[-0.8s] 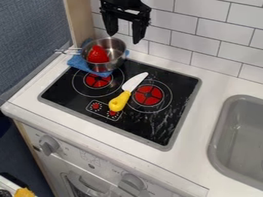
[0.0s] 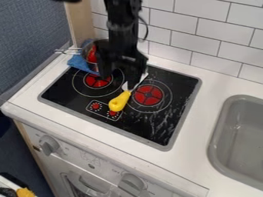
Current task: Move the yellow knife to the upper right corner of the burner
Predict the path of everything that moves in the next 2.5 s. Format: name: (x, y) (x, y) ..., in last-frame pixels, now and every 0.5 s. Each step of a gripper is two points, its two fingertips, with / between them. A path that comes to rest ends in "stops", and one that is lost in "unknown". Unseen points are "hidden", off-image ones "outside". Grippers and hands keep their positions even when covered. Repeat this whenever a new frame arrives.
toy knife with yellow handle: (127, 92) (127, 90) (127, 89) (140, 88) (163, 89) (181, 89)
black robot gripper: (105, 79)/(131, 89) (110, 85)/(131, 94) (115, 91)/(131, 98) (131, 94)/(145, 101) (153, 95)/(168, 101) (171, 96)/(187, 102)

